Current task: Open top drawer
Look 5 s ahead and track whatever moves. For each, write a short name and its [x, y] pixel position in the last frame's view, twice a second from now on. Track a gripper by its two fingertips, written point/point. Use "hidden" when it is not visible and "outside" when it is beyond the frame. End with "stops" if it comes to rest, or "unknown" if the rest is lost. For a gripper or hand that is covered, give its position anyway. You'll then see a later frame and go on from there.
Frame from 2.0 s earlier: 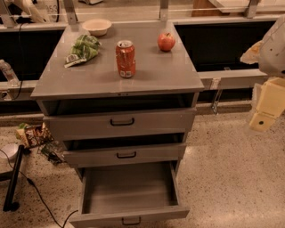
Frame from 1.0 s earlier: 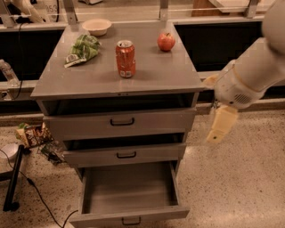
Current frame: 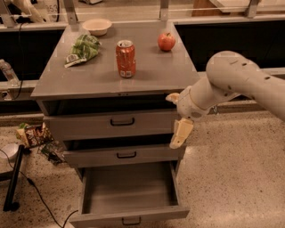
grey drawer with black handle: [120, 118] [120, 118] [120, 118] [120, 118] [120, 118] [120, 120] stops
robot gripper with yellow fingers: [167, 98]/[172, 147] [164, 104]/[169, 150] [160, 101]/[164, 146] [156, 100]/[160, 143] [153, 101]/[155, 140] [151, 109]/[153, 128] [155, 126]/[156, 129] [164, 130]/[166, 134] [173, 125]/[175, 129] [167, 114]/[169, 134] [164, 99]/[169, 144]

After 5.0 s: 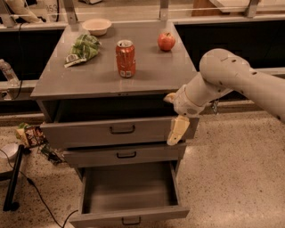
grey drawer with black handle: [120, 122] [120, 122] [120, 122] [120, 122] [120, 125] [120, 130] [120, 134] stops
robot gripper with yellow fingers: [164, 99]/[169, 144] [159, 100]/[162, 143] [156, 101]/[159, 142] [155, 112]/[156, 141] [156, 124]/[157, 142] [158, 134]/[159, 146] [160, 140]/[163, 152] [166, 124]/[169, 145] [166, 110]/[168, 131] [162, 101]/[164, 117] [158, 105]/[159, 108]

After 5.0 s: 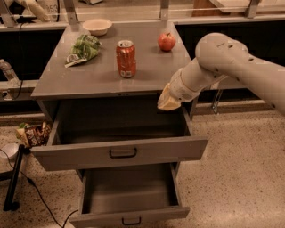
grey drawer with black handle: [120, 133] [120, 133] [120, 133] [120, 133] [120, 134] [120, 138] [120, 144] [120, 149] [120, 151] stops
robot gripper with yellow fingers: [158, 105]/[159, 108] [156, 117]/[157, 120] [155, 125]/[157, 129] [153, 133]/[154, 136] [151, 137]/[152, 140] [153, 145]/[155, 148] [157, 156]/[159, 159] [161, 160]/[162, 164] [167, 167]/[168, 171] [166, 153]/[167, 157] [161, 128]/[163, 132]

